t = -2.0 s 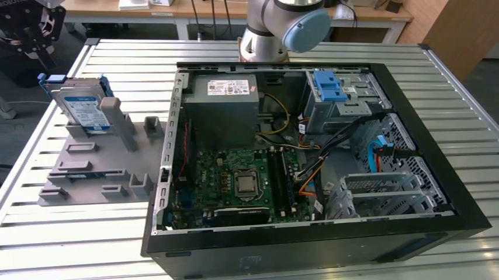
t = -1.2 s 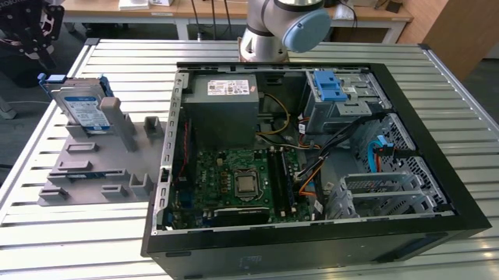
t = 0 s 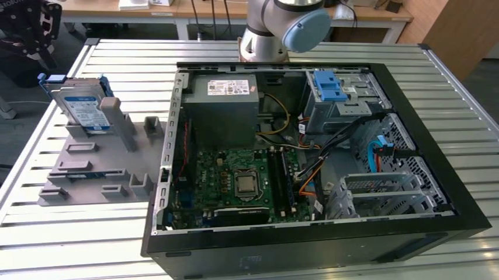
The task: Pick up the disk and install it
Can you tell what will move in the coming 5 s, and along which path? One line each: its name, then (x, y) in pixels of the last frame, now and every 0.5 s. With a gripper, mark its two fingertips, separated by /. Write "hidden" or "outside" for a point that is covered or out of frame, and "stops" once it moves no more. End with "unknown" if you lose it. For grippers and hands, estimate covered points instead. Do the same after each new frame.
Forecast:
gripper: (51, 68)/(51, 68) (52, 68)/(51, 68) (52, 68)/(51, 68) (52, 68)/(51, 69) (52, 68)/(51, 69) (52, 69)/(52, 69) (51, 69)/(51, 69) (50, 69)/(50, 70) (54, 66)/(47, 75) (58, 64)/(46, 81) (60, 67)/(47, 85)

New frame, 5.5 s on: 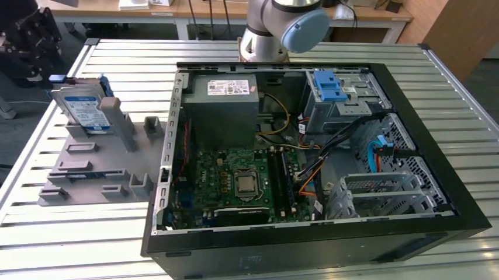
gripper: (60, 70)/(48, 89) (63, 73)/(50, 91) (65, 76)/(52, 95) (66, 78)/(54, 96) (65, 80)/(55, 96) (66, 82)/(56, 98) (68, 84)/(58, 100) stops

